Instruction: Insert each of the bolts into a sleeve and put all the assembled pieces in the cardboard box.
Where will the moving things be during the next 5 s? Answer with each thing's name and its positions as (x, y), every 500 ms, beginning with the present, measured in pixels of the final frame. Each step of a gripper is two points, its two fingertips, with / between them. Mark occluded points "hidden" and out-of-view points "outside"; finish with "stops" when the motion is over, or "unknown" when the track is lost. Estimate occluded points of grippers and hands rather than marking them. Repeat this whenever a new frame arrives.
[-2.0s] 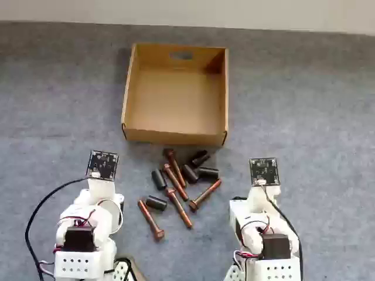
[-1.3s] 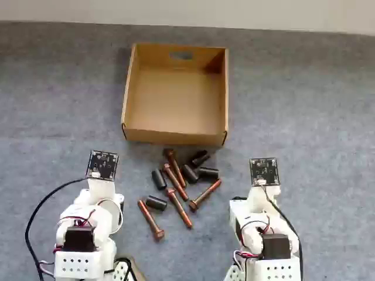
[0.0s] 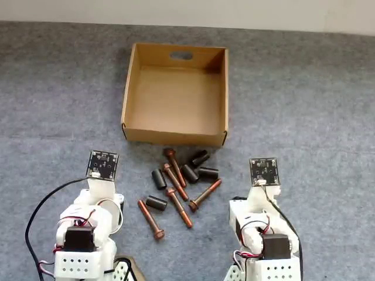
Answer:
right gripper: (240, 200)/(244, 200) (240, 200)/(244, 200) (240, 200)/(244, 200) (240, 200)/(244, 200) (240, 200)/(244, 200) (240, 200)/(244, 200) (240, 195)/(244, 195) (239, 170)/(243, 170) (243, 148)/(247, 148) (257, 132)/(266, 131) (240, 136)/(258, 132)

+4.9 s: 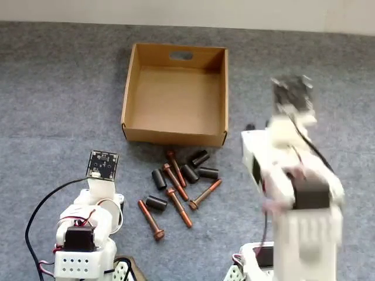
black sleeve: (208, 173) hidden hidden hidden hidden hidden hidden hidden hidden (251, 174) (252, 170)
right gripper: (250, 125)/(270, 122) (208, 173)/(223, 163) (205, 181)/(214, 167) (206, 179)/(212, 168) (213, 173)/(220, 164) (244, 188)/(254, 183) (244, 188)/(254, 182) (245, 188)/(255, 182) (248, 189)/(259, 185) (246, 178)/(258, 176) (246, 170)/(258, 170)

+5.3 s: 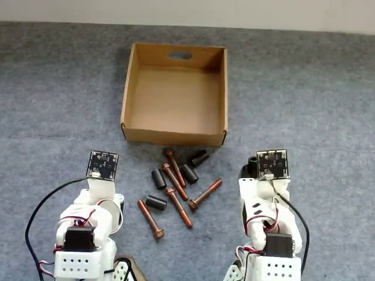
copper bolt: (151, 220) (151, 220) (151, 220) (151, 220) (151, 220) (150, 220) (148, 221) (142, 219) (129, 215) hidden hidden
left gripper: (105, 200)/(110, 201) (105, 200)/(110, 201) (60, 169)/(66, 170) (71, 172)/(81, 174) (85, 177)/(98, 180) (106, 193)/(119, 195) (127, 208)/(141, 210) (135, 216)/(148, 217) (125, 212)/(134, 214) (113, 198)/(120, 202) (101, 182)/(107, 188)

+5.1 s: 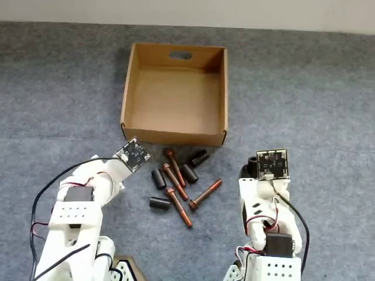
left gripper: (98, 179)/(104, 185) (97, 178)/(103, 184) (95, 178)/(102, 184) (93, 173)/(104, 180) (94, 179)/(111, 178) (98, 185)/(120, 174) (101, 186)/(123, 165) (99, 184)/(117, 162) (99, 184)/(116, 166) (99, 183)/(117, 165) (96, 180)/(116, 161)

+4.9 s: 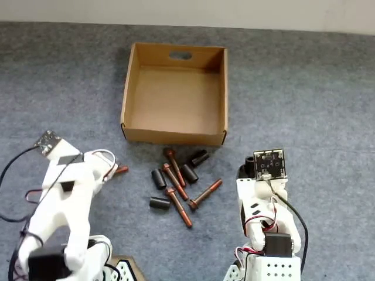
copper bolt: (107, 173) (105, 167) (105, 167) (105, 166) (104, 166) (111, 180) (135, 173) (137, 174) (138, 174) (135, 174) (129, 188)
left gripper: (97, 181)/(117, 163) (93, 174)/(113, 152) (95, 173)/(112, 155) (97, 171)/(111, 158) (99, 170)/(106, 162) (107, 171)/(116, 171) (135, 165)/(142, 171) (138, 165)/(145, 171) (139, 165)/(146, 171) (137, 166)/(144, 172) (132, 175)/(139, 181)

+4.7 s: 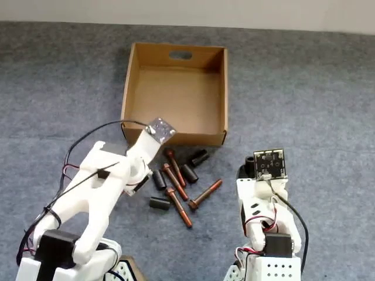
black sleeve: (250, 166) (250, 166) (251, 169) (254, 164) (234, 162) (224, 157) (223, 153) (223, 149) (224, 139) (225, 129) (226, 123)
copper bolt: hidden (129, 188) (129, 189) (129, 189) (134, 185) (135, 166) (135, 135) (135, 105) (163, 95) (190, 85) (213, 83)
left gripper: (132, 173)/(139, 179) (132, 176)/(139, 181) (132, 178)/(139, 183) (132, 178)/(139, 184) (137, 175)/(144, 181) (137, 156)/(145, 161) (134, 129)/(143, 132) (131, 102)/(141, 103) (158, 93)/(169, 94) (185, 84)/(197, 85) (209, 82)/(221, 84)
right gripper: (243, 166)/(256, 166) (243, 166)/(256, 166) (244, 170)/(258, 169) (247, 164)/(261, 163) (227, 162)/(241, 159) (216, 157)/(230, 154) (215, 153)/(230, 151) (214, 149)/(229, 148) (216, 138)/(231, 137) (217, 127)/(233, 126) (218, 120)/(234, 119)

